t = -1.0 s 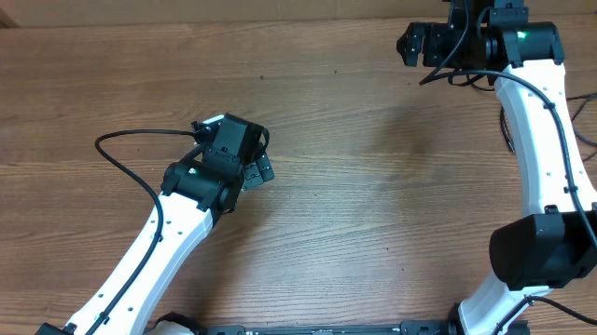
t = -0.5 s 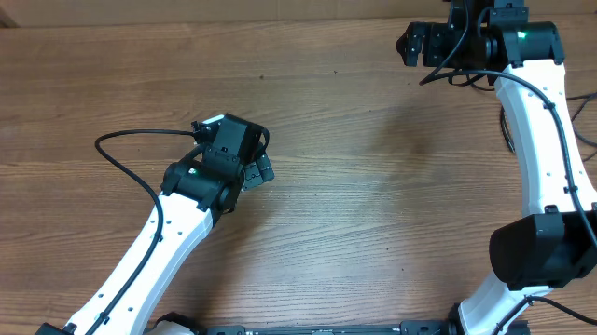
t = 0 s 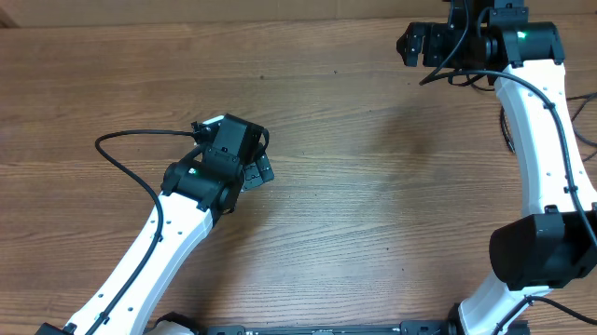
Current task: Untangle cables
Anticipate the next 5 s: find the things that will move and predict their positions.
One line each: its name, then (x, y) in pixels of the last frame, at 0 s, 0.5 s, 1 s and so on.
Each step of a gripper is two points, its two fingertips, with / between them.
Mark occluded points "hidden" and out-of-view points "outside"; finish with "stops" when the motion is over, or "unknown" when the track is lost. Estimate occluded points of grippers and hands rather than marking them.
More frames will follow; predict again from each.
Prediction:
robot's left gripper: (211, 178)/(256, 161) (232, 149)/(276, 137) (209, 155)/(258, 165) (182, 175)/(234, 188) (170, 194)/(218, 198) stops
robot's right gripper: (401, 46)/(447, 48) (401, 46)/(447, 48) (401, 46)/(447, 48) (401, 46)/(447, 48) (401, 46)/(447, 48) (401, 46)/(447, 48) (401, 46)/(447, 48) (401, 46)/(447, 48) (421, 15)/(475, 14) (449, 38)/(512, 32) (447, 153)/(504, 149)

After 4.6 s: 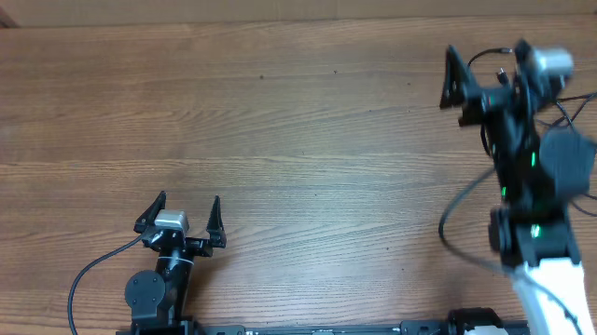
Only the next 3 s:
robot's right gripper: (456, 56)/(519, 51) (444, 165)/(500, 161) (436, 181)/(488, 179) (426, 188)/(477, 182) stops

